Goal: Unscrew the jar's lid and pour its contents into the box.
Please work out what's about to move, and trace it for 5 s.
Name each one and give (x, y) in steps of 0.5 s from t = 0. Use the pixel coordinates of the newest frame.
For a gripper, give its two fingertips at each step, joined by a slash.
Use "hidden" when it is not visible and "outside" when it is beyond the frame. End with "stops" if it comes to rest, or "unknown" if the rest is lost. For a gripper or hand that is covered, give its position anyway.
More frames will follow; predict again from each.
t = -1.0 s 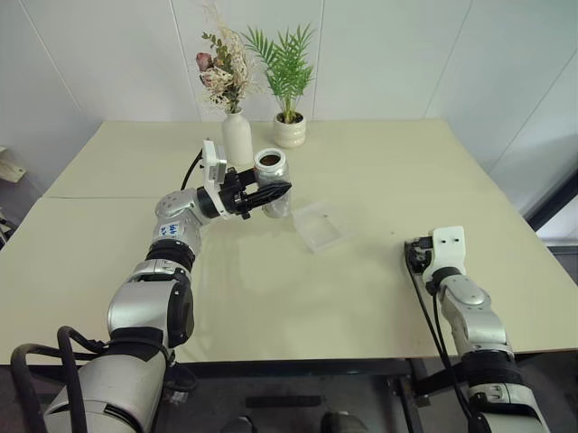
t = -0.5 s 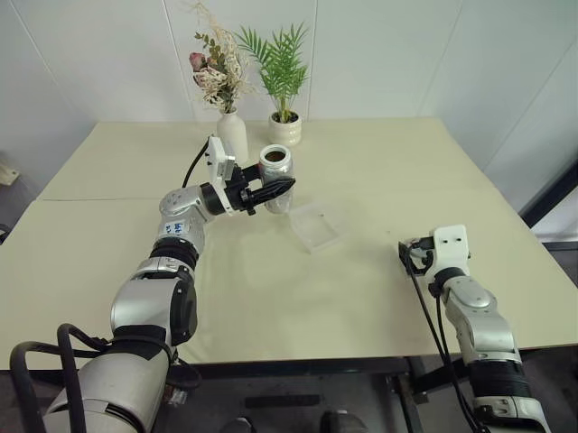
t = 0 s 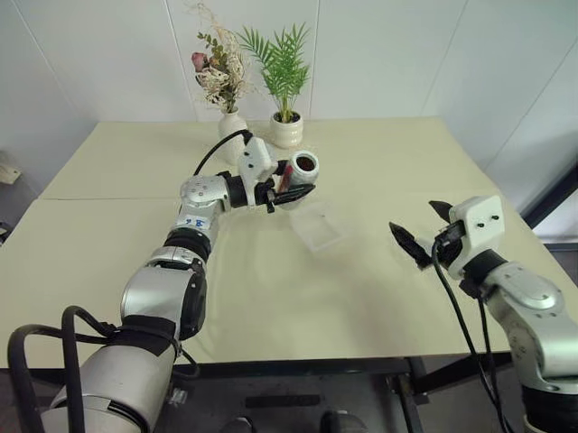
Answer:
silver jar with red label: (297, 180) (310, 177) (311, 181) (316, 181) (322, 178) (328, 174) (331, 172) (339, 161) (343, 161) (343, 139) (310, 139)
left gripper: (315, 186)/(303, 164) (327, 188)/(315, 162) (325, 188)/(318, 162) (331, 185)/(322, 164) (339, 181)/(325, 167) (346, 177)/(327, 169) (350, 178)/(330, 169) (359, 167)/(337, 159) (361, 170)/(342, 159) (364, 138)/(341, 137) (325, 143)/(305, 132)
right gripper: (389, 222)/(429, 201) (404, 237)/(438, 205) (404, 242)/(442, 211) (406, 241)/(444, 211) (407, 240)/(445, 210) (406, 240)/(445, 210) (407, 239)/(446, 209) (407, 237)/(445, 207) (407, 237)/(445, 207) (407, 236)/(445, 204) (409, 230)/(446, 199)

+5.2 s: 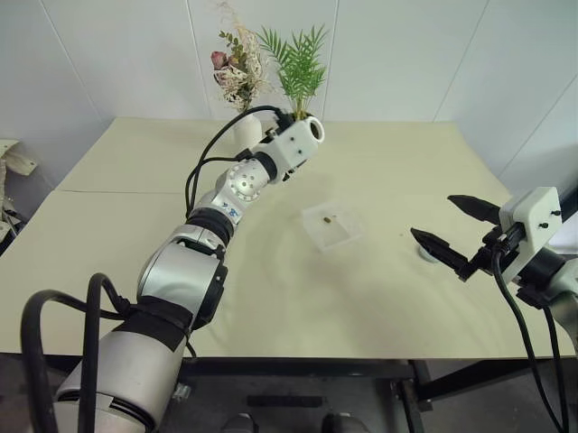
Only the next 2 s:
silver jar with red label: (297, 142) (257, 183) (252, 207) (255, 217) (253, 218)
left gripper: (308, 149)/(290, 132) (271, 177)/(247, 170) (267, 200)/(243, 194) (273, 215)/(246, 204) (268, 228)/(243, 209)
right gripper: (410, 228)/(447, 197) (407, 243)/(431, 203) (406, 246)/(427, 204) stops

